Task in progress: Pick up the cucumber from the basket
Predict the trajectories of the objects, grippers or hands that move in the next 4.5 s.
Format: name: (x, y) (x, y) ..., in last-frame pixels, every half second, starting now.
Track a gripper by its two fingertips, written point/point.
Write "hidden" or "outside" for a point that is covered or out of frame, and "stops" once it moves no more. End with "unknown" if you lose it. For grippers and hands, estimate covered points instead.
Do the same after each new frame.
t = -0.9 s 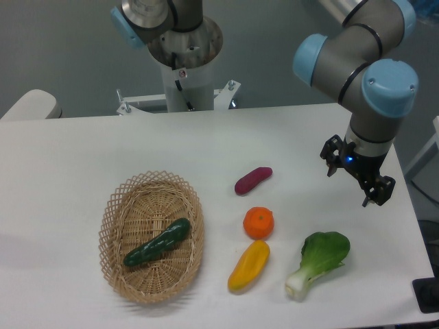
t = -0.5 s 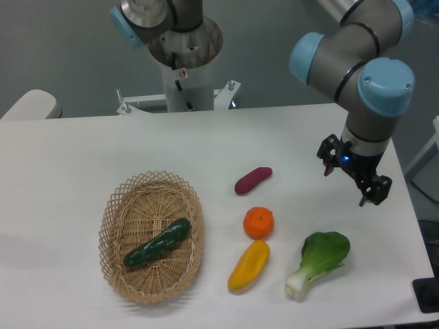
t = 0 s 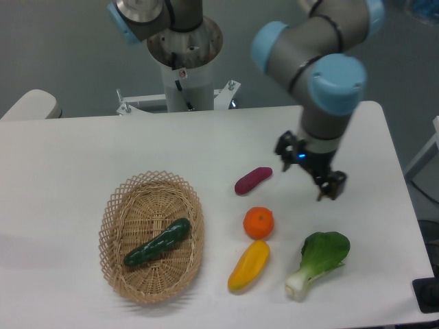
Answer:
green cucumber: (157, 243) (157, 243) (157, 243) (157, 243) (157, 243) (157, 243) (158, 246) (162, 250) (216, 240) (294, 209)
gripper: (321, 196)/(289, 169) (248, 209)/(213, 188) (196, 229)/(164, 209) (174, 244)/(147, 221) (168, 249)/(142, 225) (169, 254)/(143, 230) (160, 248)/(153, 242) (164, 257)/(158, 252) (209, 251)/(201, 245) (302, 212)/(295, 205)

